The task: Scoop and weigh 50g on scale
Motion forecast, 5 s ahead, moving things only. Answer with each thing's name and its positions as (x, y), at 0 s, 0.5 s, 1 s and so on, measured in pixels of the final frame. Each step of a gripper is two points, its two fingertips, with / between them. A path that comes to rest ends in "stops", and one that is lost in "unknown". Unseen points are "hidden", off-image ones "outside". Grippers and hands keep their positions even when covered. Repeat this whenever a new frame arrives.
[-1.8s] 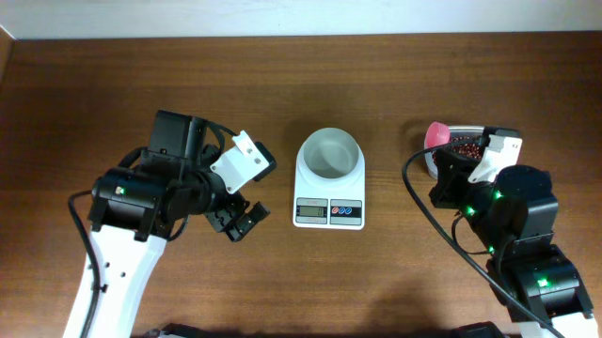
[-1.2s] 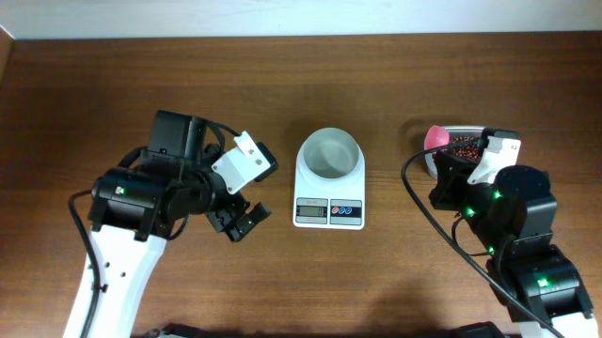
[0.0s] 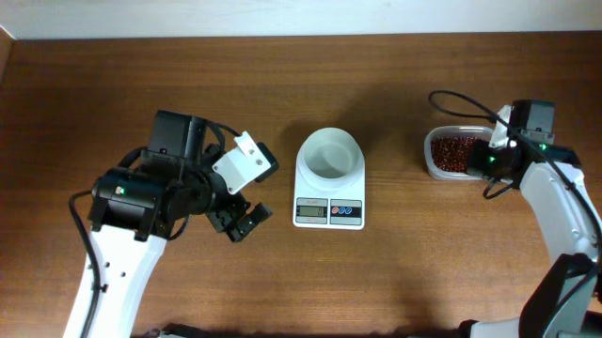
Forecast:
pink measuring scoop: hidden hidden (481, 163) (475, 157) (457, 149) (412, 147) (366, 148) (349, 142) (343, 143) (340, 141) (338, 140)
robot's right gripper: (476, 162)/(476, 162) (461, 164)/(462, 164) (482, 164)/(482, 165) (486, 159)/(486, 159) (481, 150)/(481, 150) (419, 149)/(419, 149) (367, 150)/(367, 150) (359, 142)/(360, 141) (351, 144)/(352, 144) stops

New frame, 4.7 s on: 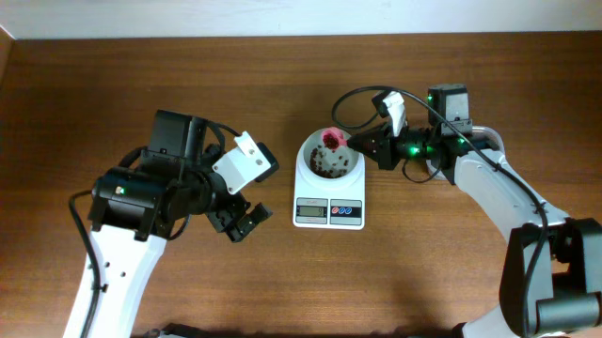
pink measuring scoop: (339, 140) (338, 140) (341, 142) (352, 146) hidden hidden hidden (474, 153) (475, 157) (474, 158) (483, 153)
robot's right gripper: (349, 141)/(349, 141) (345, 141)/(345, 141) (348, 143)/(348, 143) (359, 151)/(359, 151) (505, 175)/(506, 175) (469, 144)/(469, 144) (449, 158)/(449, 158) (472, 151)/(473, 151) (480, 162)/(480, 162) (468, 163)/(468, 163) (493, 153)/(493, 153)

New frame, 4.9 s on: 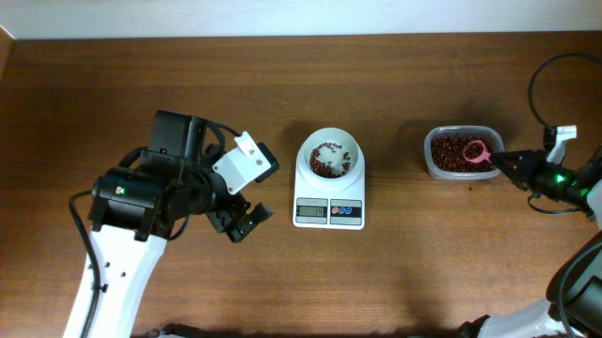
pink measuring scoop: (483, 154) (483, 151) (478, 147) (393, 150) (365, 151) (344, 150) (344, 145) (341, 142) (336, 141) (340, 128) (345, 127)
robot's right gripper: (492, 156)/(492, 156) (494, 154)/(494, 154) (490, 151)/(490, 152) (409, 150)/(409, 151) (380, 152)/(380, 152) (354, 151)/(354, 151) (356, 144)/(356, 144) (352, 146)/(352, 146) (351, 143)/(351, 142) (352, 131)/(352, 131) (358, 131)/(358, 131)

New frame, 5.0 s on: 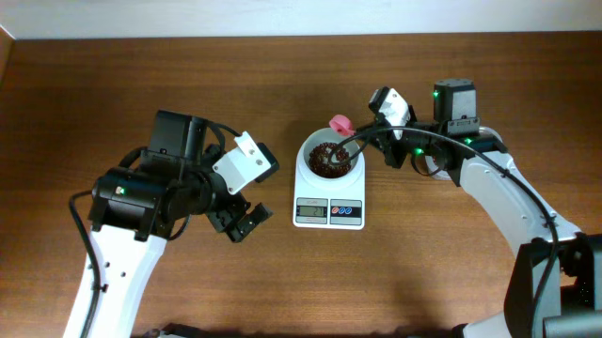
pink measuring scoop: (345, 127) (344, 133) (361, 138) (483, 134) hidden hidden hidden (473, 159) (463, 160) (469, 154) (432, 151)
robot's right gripper: (357, 132)/(357, 131) (358, 133)/(359, 132) (377, 132)/(377, 132) (486, 144)/(486, 144) (484, 153)/(485, 153) (458, 158)/(458, 158) (459, 160)/(460, 160) (480, 156)/(480, 156) (464, 160)/(464, 160) (484, 154)/(484, 154) (482, 148)/(482, 149)

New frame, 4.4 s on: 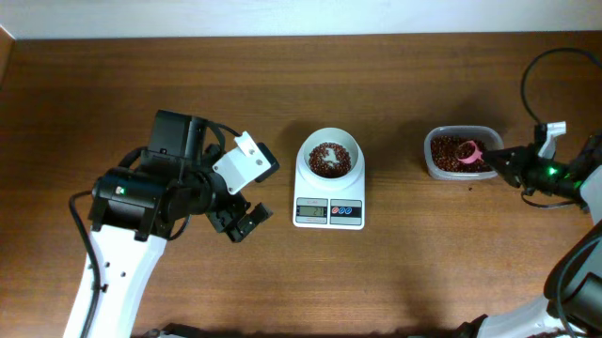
pink measuring scoop: (474, 154) (437, 152) (400, 149) (376, 145) (362, 140) (350, 135) (348, 136) (344, 137) (342, 137) (345, 135) (347, 142)
robot's right gripper: (484, 155)/(484, 155) (482, 150)/(482, 150) (436, 142)/(436, 142) (369, 152)/(369, 152) (361, 143)/(361, 143) (361, 134)/(361, 134) (360, 137)/(360, 137) (357, 138)/(357, 137) (355, 137)/(355, 137) (357, 136)/(357, 136) (357, 143)/(357, 143)

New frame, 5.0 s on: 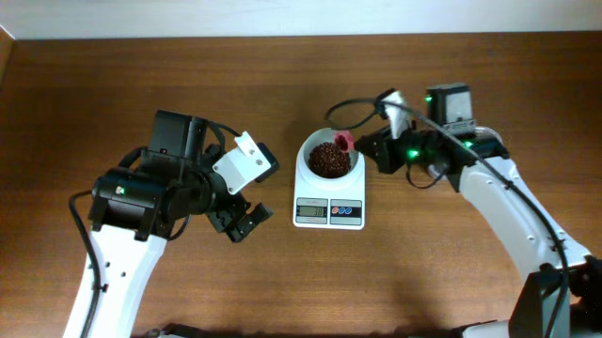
pink measuring scoop: (347, 142) (346, 141) (344, 141) (389, 111) hidden hidden hidden (383, 143) (350, 142) stops
robot's right gripper: (357, 143)/(357, 143) (353, 148)/(353, 147) (351, 145)/(352, 144) (400, 118)/(400, 118) (446, 163)/(446, 163) (471, 158)/(471, 158) (485, 144)/(485, 144) (395, 143)/(395, 143) (360, 140)/(360, 140) (364, 138)/(364, 138) (359, 140)/(359, 140)

